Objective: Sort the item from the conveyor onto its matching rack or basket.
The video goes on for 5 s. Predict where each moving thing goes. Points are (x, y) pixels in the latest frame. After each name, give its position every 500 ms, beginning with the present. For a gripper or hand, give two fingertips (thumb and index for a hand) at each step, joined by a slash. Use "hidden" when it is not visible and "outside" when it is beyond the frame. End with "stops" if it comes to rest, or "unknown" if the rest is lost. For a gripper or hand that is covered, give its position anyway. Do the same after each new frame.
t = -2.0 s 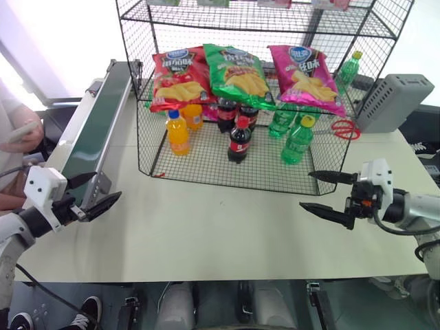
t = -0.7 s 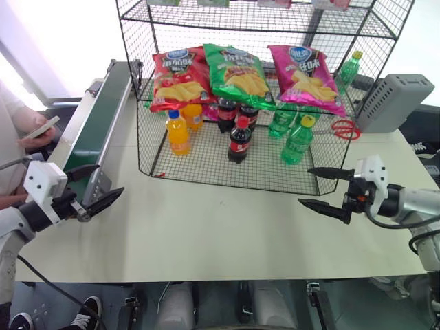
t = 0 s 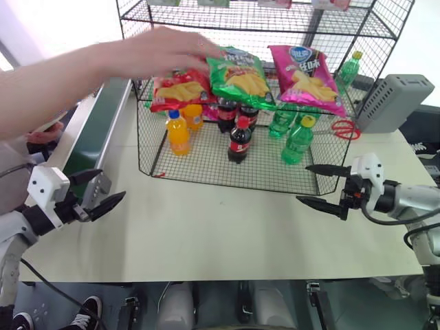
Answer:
pink chip bag: (306, 80) (311, 83) (253, 79) (131, 61) (73, 53) (106, 71) (103, 87) (93, 107) (82, 126) (72, 150) (63, 173)
left gripper: (103, 170)/(126, 191) (103, 172)/(126, 194) (104, 174)/(127, 195) (108, 174)/(131, 196) (111, 174)/(133, 196) (109, 173)/(130, 196) (94, 175)/(116, 199) (73, 179)/(97, 208) (52, 184)/(77, 216) (43, 190)/(66, 222) (42, 191)/(62, 222)
right gripper: (305, 167)/(296, 197) (301, 164)/(292, 193) (297, 161)/(288, 190) (292, 162)/(283, 191) (284, 161)/(275, 190) (279, 158)/(270, 186) (270, 160)/(262, 189) (257, 166)/(251, 197) (245, 173)/(240, 204) (237, 176)/(234, 210) (236, 169)/(233, 203)
hand on the left: (55, 124)/(29, 138) outside outside (50, 114)/(39, 132) (43, 117)/(29, 137) outside outside outside (34, 125)/(18, 149) (36, 126)/(17, 151) (38, 127)/(18, 151)
hand on the right: (208, 67)/(224, 53) (262, 67)/(273, 57) (229, 52)/(243, 42) (116, 24)/(134, 12) (65, 34)/(76, 26) (114, 74)/(125, 70) (101, 103)/(109, 104) (67, 137)/(68, 148) (32, 172)/(27, 191) stops

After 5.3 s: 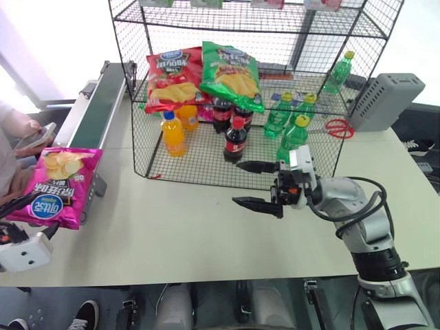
pink chip bag: (58, 188) (48, 197) (33, 205) (34, 186) (77, 192) (167, 208) (199, 175) (200, 175) (219, 175) (256, 137) (294, 100)
left gripper: (41, 192)/(60, 222) (30, 200)/(51, 229) (14, 210)/(34, 230) (16, 197)/(25, 208) (49, 158)/(47, 168) (155, 179)/(151, 184) (179, 137)/(175, 142) (177, 131)/(173, 136) (165, 147)/(163, 132) (169, 144)/(173, 145) (173, 142)/(184, 158)
right gripper: (235, 165)/(232, 199) (247, 156)/(242, 189) (264, 142)/(256, 174) (258, 146)/(251, 179) (254, 156)/(249, 188) (248, 188)/(252, 216) (242, 182)/(242, 210) (232, 198)/(230, 216) (242, 198)/(241, 204) (281, 156)/(282, 158) (320, 113)/(322, 112)

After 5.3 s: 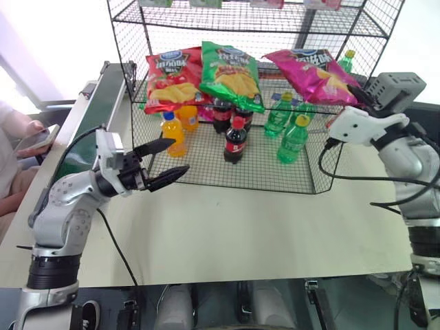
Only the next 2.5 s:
pink chip bag: (316, 77) (311, 72) (305, 72) (301, 77) (298, 82) (298, 83)
left gripper: (176, 140)/(190, 166) (174, 142)/(188, 168) (176, 140)/(190, 166) (178, 141)/(192, 166) (179, 141)/(195, 166) (119, 158)/(138, 177)
right gripper: (344, 88)/(346, 85) (336, 85)/(338, 81) (329, 85)/(326, 92) (322, 89)/(309, 112) (316, 92)/(293, 132) (312, 173)/(302, 202)

